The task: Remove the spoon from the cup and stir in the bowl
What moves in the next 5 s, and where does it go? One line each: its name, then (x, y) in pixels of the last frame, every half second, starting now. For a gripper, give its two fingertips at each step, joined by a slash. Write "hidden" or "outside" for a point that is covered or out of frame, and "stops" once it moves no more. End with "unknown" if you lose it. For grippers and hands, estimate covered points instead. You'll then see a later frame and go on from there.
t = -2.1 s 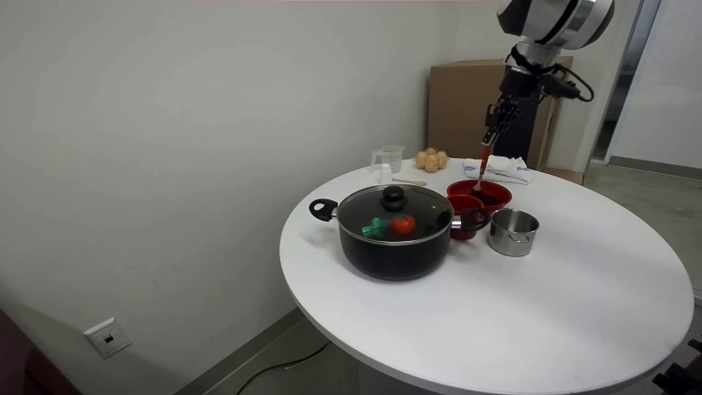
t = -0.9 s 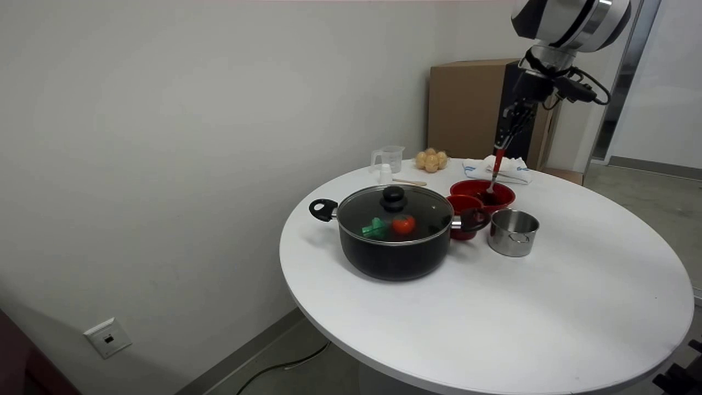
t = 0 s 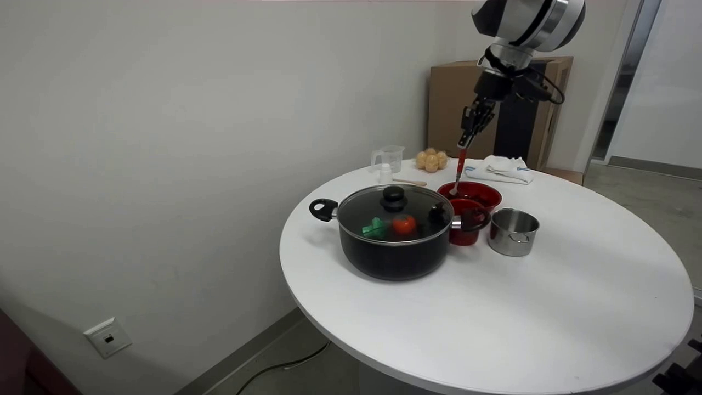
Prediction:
spoon with red handle: (458, 174) (456, 166) (454, 157) (451, 154) (449, 162) (456, 169) (471, 174) (486, 176) (495, 170) (485, 160) (463, 156)
gripper: (464, 148)/(462, 148) (479, 141)/(476, 141) (473, 127)/(470, 127) (458, 129)/(455, 129) (457, 135)/(455, 135) (461, 143)/(458, 142) (473, 149)/(470, 149) (496, 154)/(493, 153) (506, 146)/(503, 145) (497, 133)/(494, 132) (471, 130)/(468, 129)

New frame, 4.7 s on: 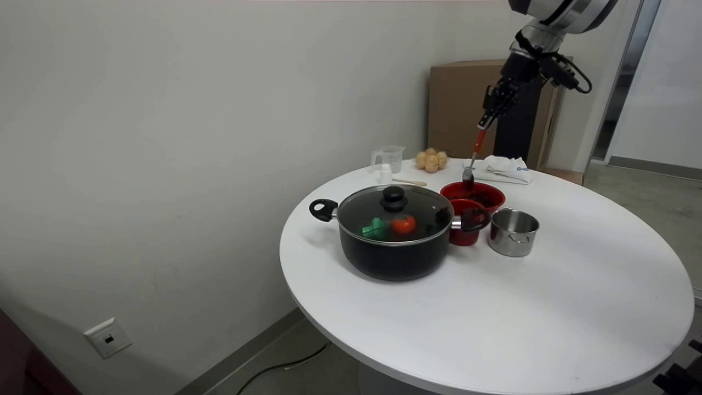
spoon with red handle: (475, 156) (453, 156) (456, 158) (463, 157) (467, 159) (467, 164) (467, 168) (466, 172) (465, 175) (471, 174) (481, 170)
gripper: (484, 130)/(481, 130) (462, 130)/(459, 129) (466, 131)/(464, 129) (476, 130)/(474, 129) (478, 134)/(475, 133) (478, 140)/(475, 138) (477, 146)/(474, 145) (471, 150)/(469, 149) (472, 155)/(470, 154) (478, 150)/(476, 150) (489, 147)/(487, 147)

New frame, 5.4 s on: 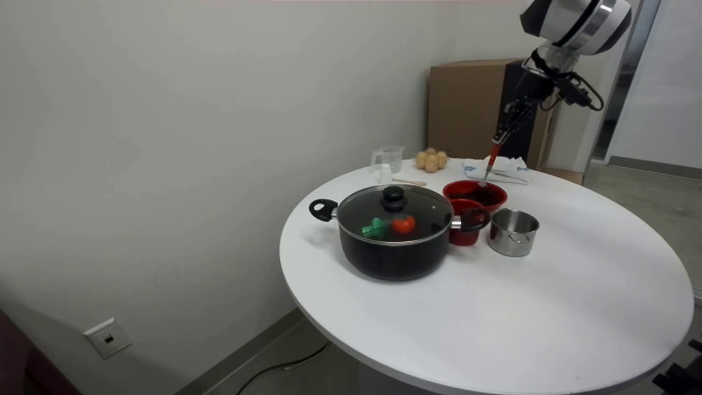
spoon with red handle: (489, 167) (480, 171) (472, 174) (469, 174) (476, 169) (478, 162) (463, 145) (452, 134) (463, 142) (490, 157) (492, 166)
gripper: (498, 144)/(496, 144) (492, 146)/(490, 146) (478, 152)/(476, 152) (475, 150)/(473, 150) (484, 145)/(481, 145) (487, 138)/(484, 138) (473, 111)/(470, 111) (462, 103)/(460, 102) (470, 106)/(467, 104) (501, 126)/(498, 125) (501, 137)/(497, 136)

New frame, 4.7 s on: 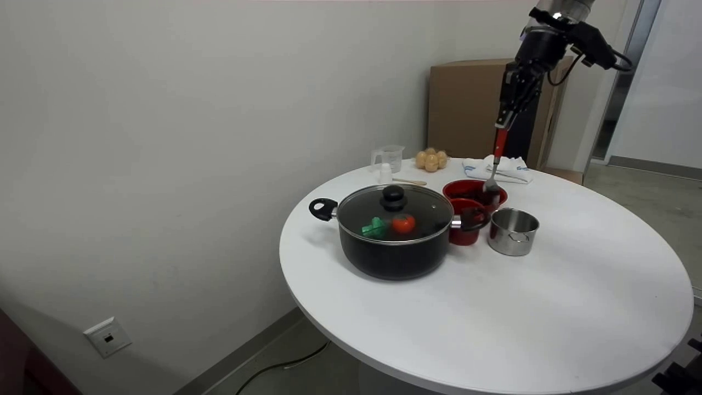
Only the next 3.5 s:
spoon with red handle: (496, 161) (490, 168) (482, 168) (472, 163) (468, 169) (468, 184) (469, 191) (453, 197)
gripper: (504, 131)/(501, 130) (497, 138)/(494, 137) (487, 137)/(484, 136) (477, 130)/(474, 129) (475, 137)/(472, 136) (473, 155)/(470, 155) (472, 164)/(469, 164) (481, 170)/(469, 172)

